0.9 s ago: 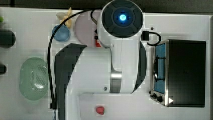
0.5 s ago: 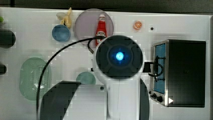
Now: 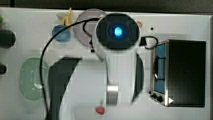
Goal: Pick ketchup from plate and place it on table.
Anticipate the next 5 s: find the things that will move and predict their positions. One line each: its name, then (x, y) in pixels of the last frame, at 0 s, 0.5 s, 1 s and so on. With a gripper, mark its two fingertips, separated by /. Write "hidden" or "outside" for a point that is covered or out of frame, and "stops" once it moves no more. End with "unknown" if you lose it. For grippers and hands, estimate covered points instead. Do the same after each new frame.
red ketchup bottle: hidden (101, 32) hidden hidden (102, 31) (100, 29) (99, 27) hidden hidden hidden (117, 45)
gripper: (117, 61)/(99, 48) (113, 58)/(98, 52) (108, 48)/(93, 46) (106, 40)/(92, 39) (107, 42)/(94, 41) (107, 38)/(94, 38) (105, 36)/(95, 35) (106, 39)/(96, 39) (109, 34)/(97, 32) (123, 42)/(109, 38) (122, 61)/(110, 57)

